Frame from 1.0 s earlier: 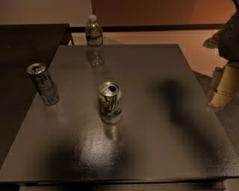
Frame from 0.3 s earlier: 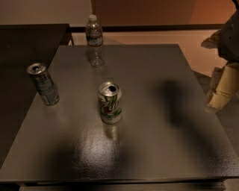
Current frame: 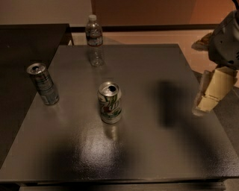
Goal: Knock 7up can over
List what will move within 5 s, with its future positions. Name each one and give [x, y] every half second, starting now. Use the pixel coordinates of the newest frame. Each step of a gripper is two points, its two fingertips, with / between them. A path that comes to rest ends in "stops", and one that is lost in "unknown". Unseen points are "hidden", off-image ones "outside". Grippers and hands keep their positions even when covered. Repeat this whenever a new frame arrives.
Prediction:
green and white 7up can: [110, 103] [110, 103] [110, 103] [110, 103] [110, 103] [110, 103] [110, 102] [114, 99] [122, 91] [133, 90] [136, 93]
robot gripper: [196, 113]/[193, 47] [168, 116]/[172, 52] [142, 119]/[152, 57] [125, 122]/[135, 61] [111, 125]/[121, 65] [105, 125]/[113, 70] [103, 117]/[108, 79] [104, 108]/[110, 81] [112, 99]/[117, 72] [124, 101]/[125, 72] [130, 108]/[126, 77]

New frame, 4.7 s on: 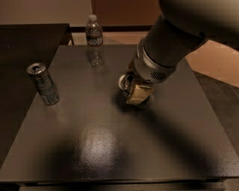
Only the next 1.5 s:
green and white 7up can: [136, 90] [136, 95] [133, 100] [129, 104]
robot gripper: [128, 103]/[127, 73] [131, 110]/[125, 79] [130, 118]/[118, 87] [128, 122]/[112, 93]

